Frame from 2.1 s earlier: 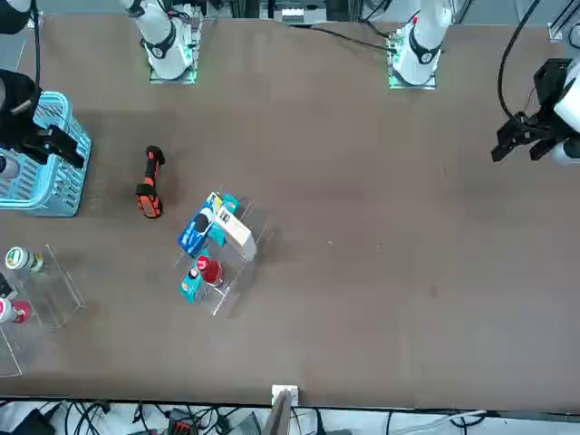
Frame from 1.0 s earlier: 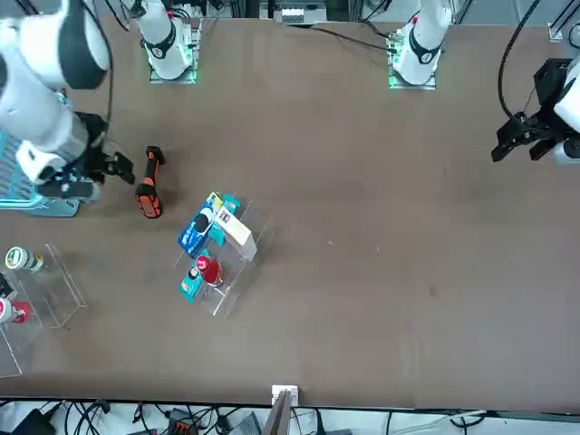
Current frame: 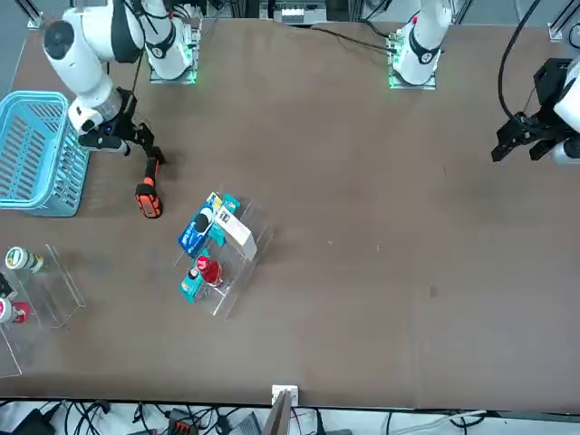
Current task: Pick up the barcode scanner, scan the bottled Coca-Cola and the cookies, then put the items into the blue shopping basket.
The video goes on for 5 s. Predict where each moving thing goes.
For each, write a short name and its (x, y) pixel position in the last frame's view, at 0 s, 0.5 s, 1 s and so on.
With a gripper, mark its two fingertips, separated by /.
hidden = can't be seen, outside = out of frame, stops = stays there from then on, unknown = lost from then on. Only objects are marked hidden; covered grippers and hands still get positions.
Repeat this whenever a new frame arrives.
orange and black barcode scanner: (150, 183) (150, 183) (150, 183) (150, 183) (148, 183) (148, 185) (144, 181) (141, 177) (147, 180) (160, 189) (176, 204)
left gripper: (154, 159)/(153, 142) (153, 166)/(157, 150) (151, 173)/(159, 159) (149, 179)/(160, 169) (148, 179)/(157, 173) (147, 179)/(155, 174) (145, 178)/(151, 171) (144, 176)/(148, 168) (149, 180)/(152, 172) (161, 190)/(164, 182) (176, 205)/(179, 198)

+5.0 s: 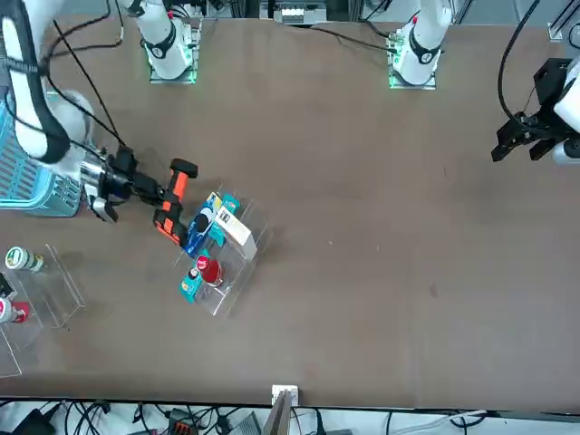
orange and black barcode scanner: (176, 204) (181, 212) (186, 213) (191, 214) (193, 217) (194, 217) (196, 207) (198, 196) (200, 187) stops
left gripper: (176, 205)/(179, 198) (180, 213)/(183, 206) (184, 215)/(188, 208) (188, 216)/(192, 208) (189, 219)/(193, 212) (189, 218)/(193, 211) (192, 207)/(195, 200) (194, 196)/(198, 189) (196, 187)/(200, 180) stops

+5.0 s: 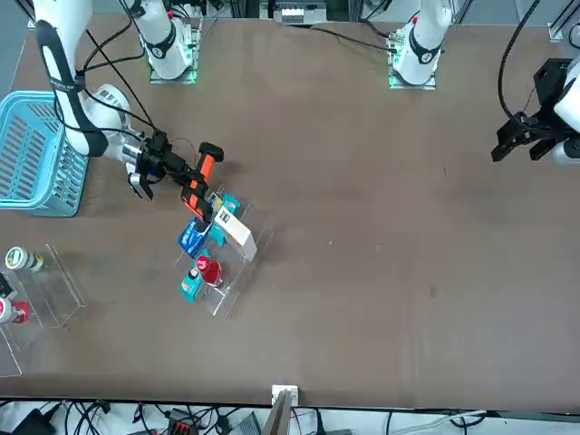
orange and black barcode scanner: (201, 184) (192, 184) (182, 182) (168, 173) (151, 168) (136, 169) (122, 172) (126, 175) (137, 173) stops
left gripper: (198, 185)/(201, 178) (190, 185)/(193, 178) (181, 184)/(183, 177) (169, 175)/(170, 167) (153, 169)/(153, 162) (140, 171)/(140, 164) (127, 175)/(128, 167) (131, 176)/(133, 168) (140, 174)/(145, 167) (140, 176)/(148, 168) (139, 177)/(150, 169)

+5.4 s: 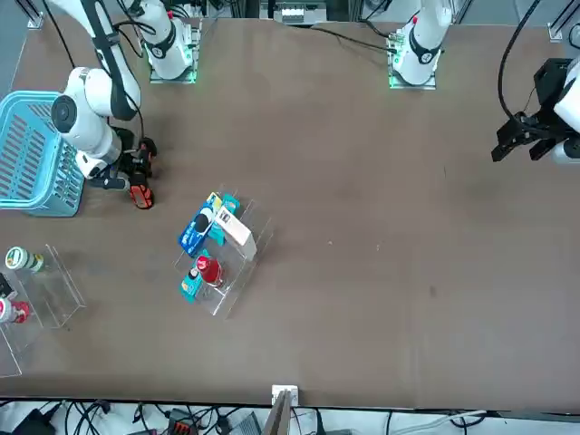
left gripper: (138, 178)/(151, 170) (130, 186)/(142, 177) (130, 188)/(144, 177) (153, 211)/(179, 198) (173, 233)/(206, 214) (184, 252)/(217, 232) (188, 265)/(220, 246) (191, 275)/(221, 256) (191, 282)/(221, 265) (192, 283)/(220, 266) (196, 282)/(217, 269)

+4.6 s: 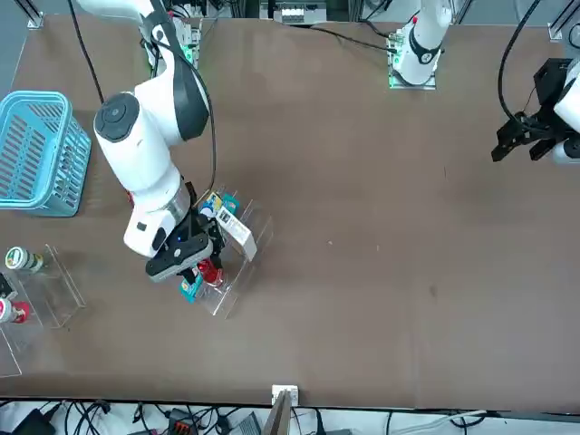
red Coca-Cola bottle: (210, 271) (210, 271) (210, 271) (205, 263) (157, 235) (95, 200) (34, 165) (21, 159) (24, 163) (28, 167) (29, 167)
left gripper: (192, 283)/(220, 266) (197, 281)/(216, 269) (198, 281)/(215, 270) (194, 272)/(209, 258) outside outside outside outside outside (13, 170)/(25, 158) (6, 173)/(23, 155)

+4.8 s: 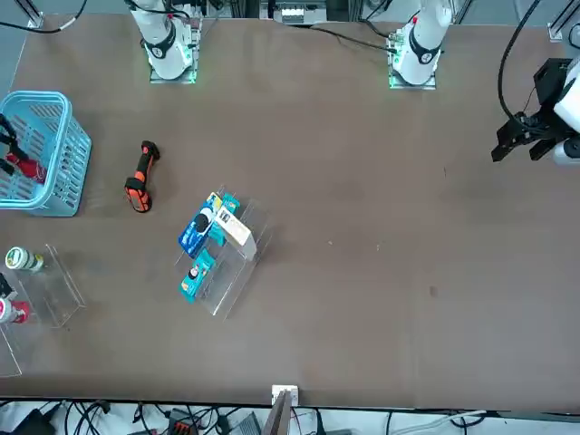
left gripper: (12, 173)/(25, 158) (0, 173)/(21, 152) outside outside (21, 176)/(40, 149) (103, 203)/(129, 174) (174, 225)/(203, 197) (213, 243)/(242, 217) (224, 251)/(253, 224) (227, 248)/(254, 223) (227, 242)/(249, 223)

